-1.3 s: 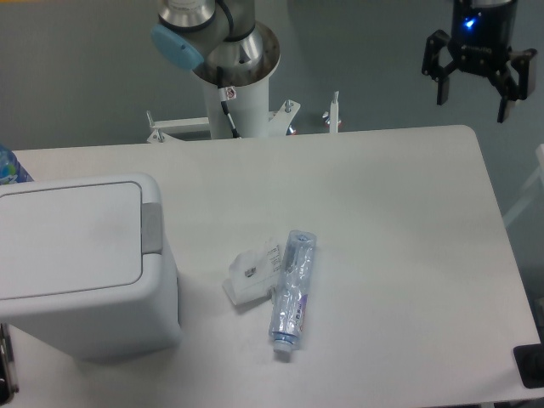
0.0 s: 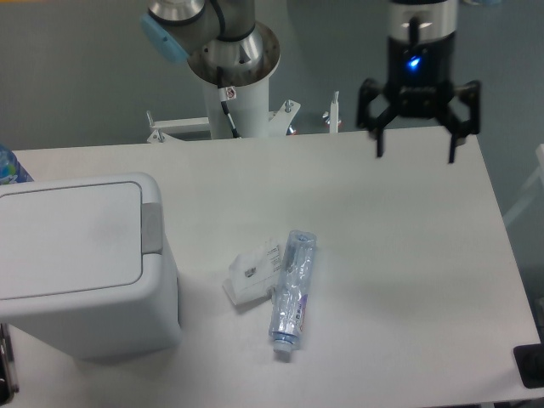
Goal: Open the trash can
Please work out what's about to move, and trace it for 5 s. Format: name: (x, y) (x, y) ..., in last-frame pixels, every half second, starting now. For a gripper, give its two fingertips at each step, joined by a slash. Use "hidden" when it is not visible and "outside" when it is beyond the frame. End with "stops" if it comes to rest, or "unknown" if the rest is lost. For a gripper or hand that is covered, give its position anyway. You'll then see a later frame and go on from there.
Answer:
gripper: (446, 160)/(380, 156) (354, 197)/(289, 199) (278, 223)/(213, 219) (236, 235)/(172, 231) (230, 237)/(165, 233) (224, 238)/(160, 233) (223, 238)/(160, 234) (222, 239)/(159, 234) stops

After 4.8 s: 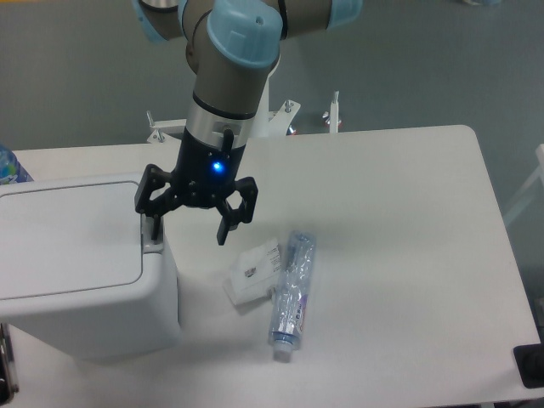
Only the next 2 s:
white trash can lid: (68, 240) (49, 240) (5, 242) stops
gripper: (218, 240)/(156, 235) (219, 240)/(156, 236) (219, 241)/(156, 236) (219, 241)/(156, 236) (248, 237)/(180, 232)

